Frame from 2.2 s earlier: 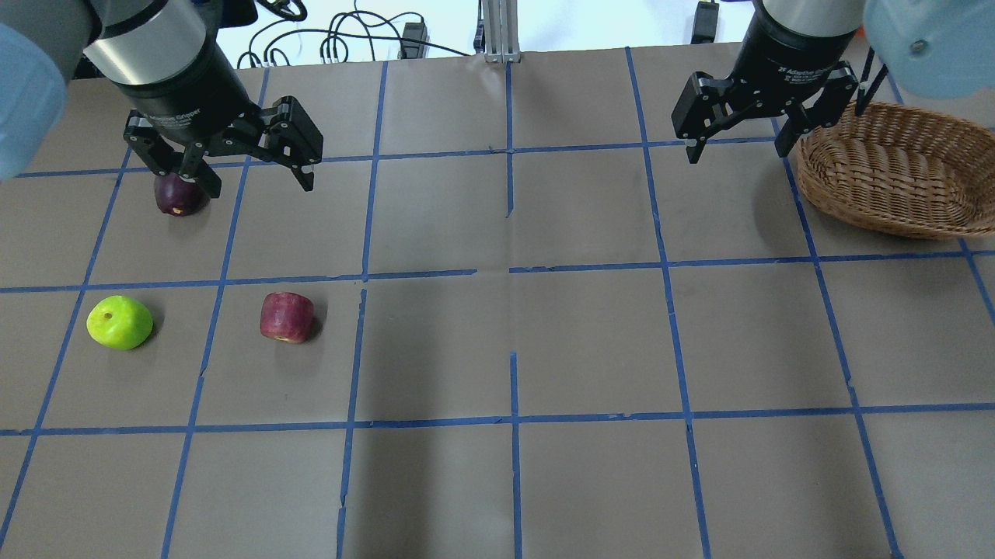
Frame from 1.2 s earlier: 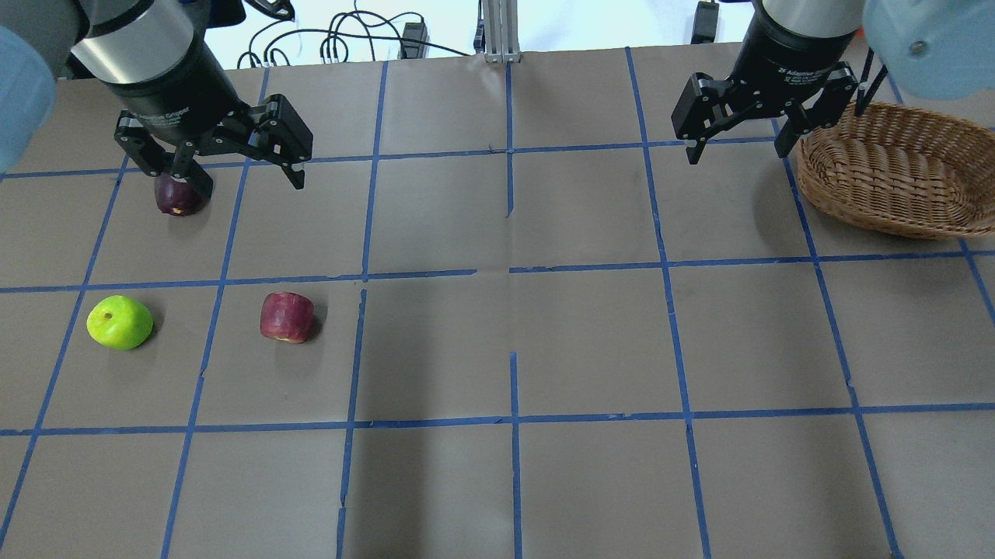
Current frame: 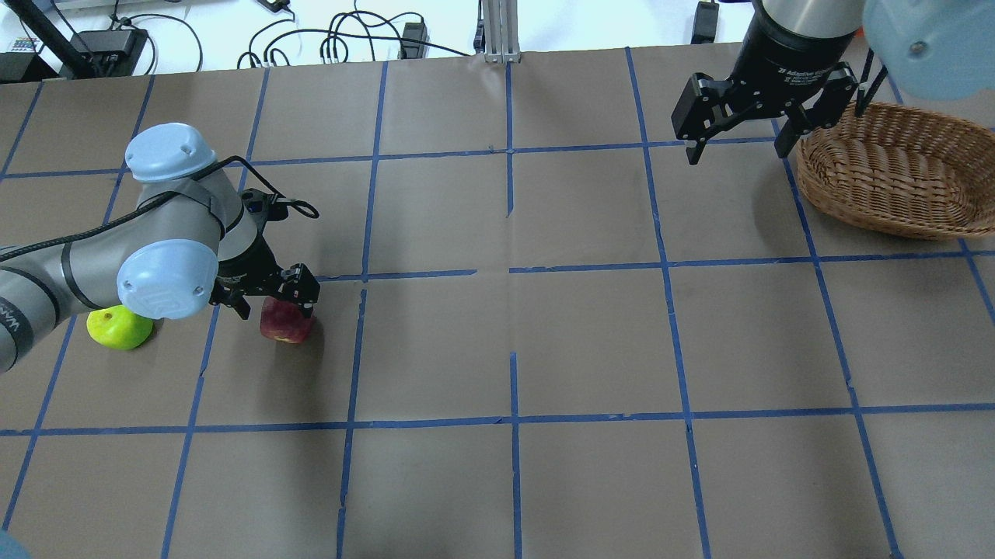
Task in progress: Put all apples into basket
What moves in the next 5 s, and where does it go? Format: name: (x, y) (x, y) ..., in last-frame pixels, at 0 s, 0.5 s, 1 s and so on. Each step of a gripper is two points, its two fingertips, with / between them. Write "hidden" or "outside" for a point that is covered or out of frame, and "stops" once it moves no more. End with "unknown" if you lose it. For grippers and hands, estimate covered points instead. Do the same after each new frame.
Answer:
red apple: (286, 317) (286, 317) (332, 305) (406, 286) (479, 267) (515, 250) (516, 249) (513, 251) (515, 252) (518, 253) (527, 246)
robot's left gripper: (250, 313)/(306, 312) (263, 321)/(316, 321) (293, 292)/(336, 286) (413, 256)/(456, 244) (485, 266)/(525, 250) (468, 243)/(520, 223) (342, 215)/(400, 201) (203, 214)/(264, 209) (111, 258)/(163, 263) (88, 301)/(133, 315) (107, 321)/(149, 334)
robot's right gripper: (693, 159)/(774, 153) (693, 159)/(774, 153) (694, 159)/(775, 153) (694, 159)/(775, 154) (694, 160)/(775, 154) (695, 161)/(776, 155) (639, 173)/(714, 166) (520, 202)/(579, 190) (487, 234)/(539, 217) (491, 257)/(541, 243) (497, 260)/(544, 250)

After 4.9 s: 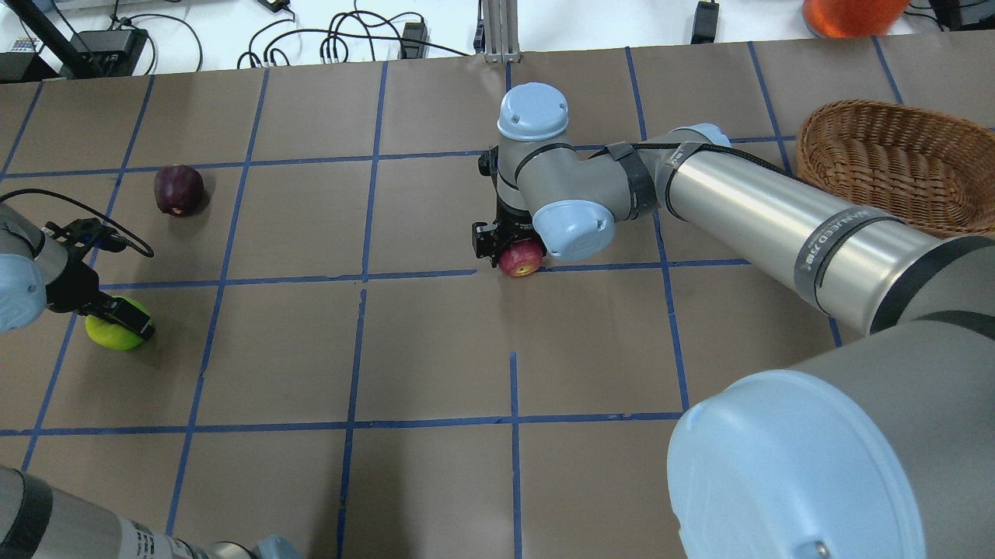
red apple: (521, 253) (600, 191) (796, 131) (927, 138) (952, 147) (918, 142) (892, 138) stops
green apple: (118, 323) (117, 309) (186, 251) (318, 229) (410, 231) (458, 236) (496, 244) (495, 257) stops
robot's left gripper: (107, 321)/(148, 333) (105, 315)/(143, 323) (168, 252)/(214, 250) (329, 235)/(375, 223) (459, 270)/(504, 257) (477, 267)/(523, 252) (445, 239)/(496, 216) (349, 200)/(400, 175) (208, 179)/(262, 171) (129, 156)/(180, 160) (152, 178)/(198, 183)
robot's right gripper: (495, 263)/(543, 252) (564, 196)/(610, 190) (775, 128)/(823, 121) (921, 148)/(967, 135) (940, 160)/(987, 147) (936, 139)/(993, 122) (867, 121)/(928, 110) (709, 135)/(772, 134) (504, 197)/(563, 202) (463, 241)/(518, 246) (472, 263)/(522, 267)

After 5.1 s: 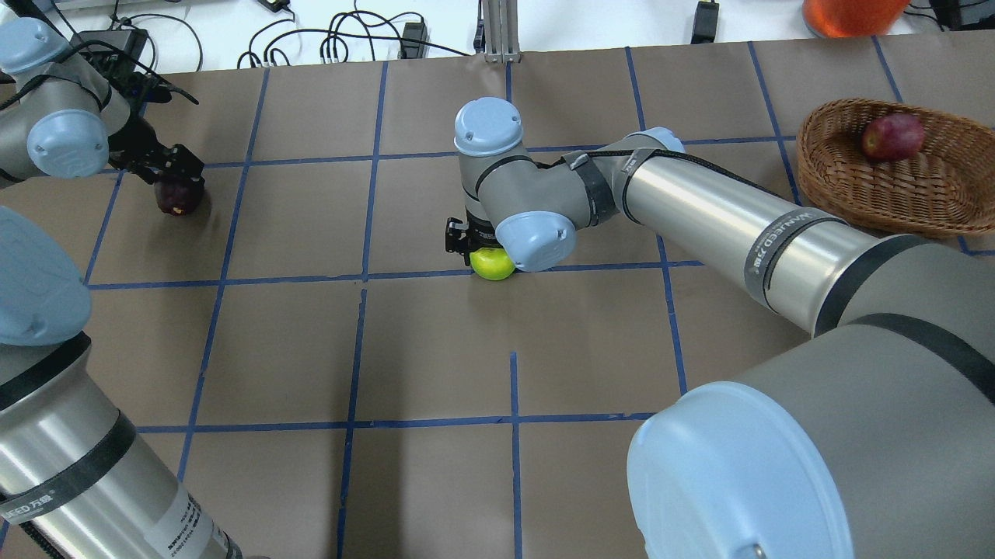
green apple: (493, 255) (509, 230) (755, 127) (871, 133) (861, 146) (854, 151) stops
dark purple apple: (180, 191) (182, 191) (218, 176) (338, 191) (452, 245) (497, 268) (499, 269) (499, 269) (499, 269) (496, 279) (500, 266)
robot's left gripper: (156, 182)/(201, 187) (162, 186)/(203, 190) (188, 173)/(229, 170) (319, 197)/(362, 179) (457, 250)/(496, 228) (480, 279)/(526, 253) (422, 246)/(477, 216) (293, 239)/(368, 218) (250, 182)/(327, 178) (227, 198)/(307, 198) (224, 213)/(304, 209)
robot's right gripper: (473, 262)/(523, 267) (515, 209)/(562, 212) (728, 118)/(782, 116) (837, 144)/(885, 139) (845, 150)/(896, 144) (838, 121)/(896, 112) (726, 118)/(786, 114) (544, 181)/(604, 176) (463, 254)/(519, 250) (474, 284)/(526, 277) (476, 278)/(527, 271)

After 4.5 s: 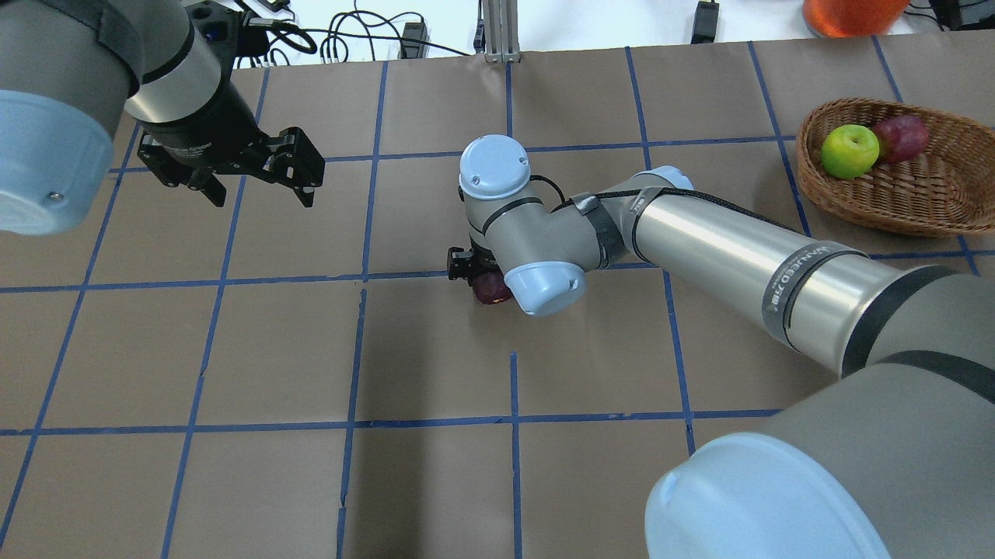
dark purple apple: (496, 279) (500, 265) (505, 251) (645, 158) (859, 108) (938, 137) (960, 184) (964, 200) stops
robot's right gripper: (474, 284)/(526, 277) (476, 278)/(526, 271) (480, 255)/(524, 252) (618, 143)/(664, 142) (831, 115)/(876, 107) (911, 143)/(953, 132) (909, 135)/(962, 121) (797, 86)/(859, 72) (631, 108)/(706, 97) (671, 151)/(751, 140) (678, 144)/(759, 139)

